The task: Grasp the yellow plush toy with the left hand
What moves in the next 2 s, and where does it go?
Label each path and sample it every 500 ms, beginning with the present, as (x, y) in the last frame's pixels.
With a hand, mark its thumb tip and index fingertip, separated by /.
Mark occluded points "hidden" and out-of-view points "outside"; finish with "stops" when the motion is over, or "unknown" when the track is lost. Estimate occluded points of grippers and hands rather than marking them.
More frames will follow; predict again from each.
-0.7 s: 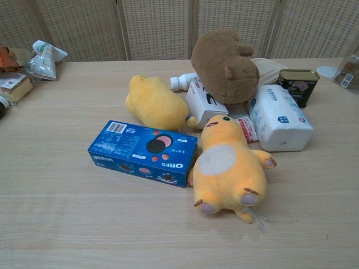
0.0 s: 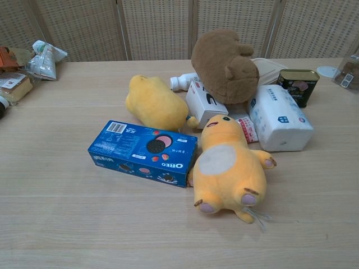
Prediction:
yellow plush toy: (158, 104) (158, 104) (160, 106) (167, 91) (174, 66)
left robot hand: outside (74, 103)/(118, 53) (127, 115)/(160, 79) (150, 102)/(174, 70) (155, 77)/(181, 40)

